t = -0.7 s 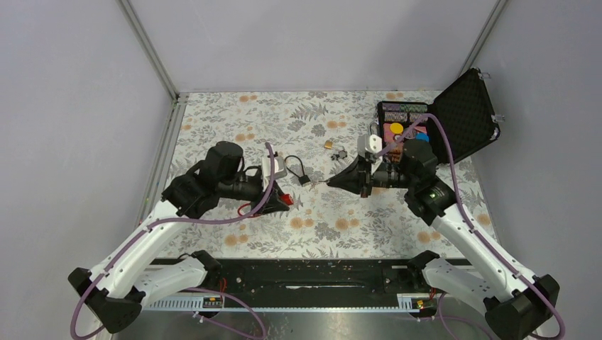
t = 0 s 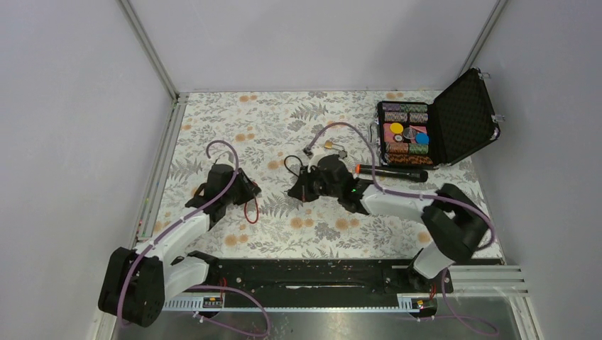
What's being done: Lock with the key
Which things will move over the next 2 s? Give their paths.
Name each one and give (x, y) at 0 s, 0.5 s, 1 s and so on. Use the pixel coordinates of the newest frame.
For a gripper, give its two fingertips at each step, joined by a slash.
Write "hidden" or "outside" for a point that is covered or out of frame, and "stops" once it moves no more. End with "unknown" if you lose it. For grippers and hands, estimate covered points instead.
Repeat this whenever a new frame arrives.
small silver key: (286, 193) (269, 194) (260, 194) stops
robot's left gripper: (255, 191)/(259, 189) (247, 200)/(258, 193) (227, 196)/(246, 183) (206, 175)/(230, 159) (175, 177)/(205, 163)
robot's right gripper: (290, 192)/(290, 192) (269, 195)/(269, 195) (261, 202)/(273, 199) (303, 172)/(326, 167) (422, 160)/(453, 167)

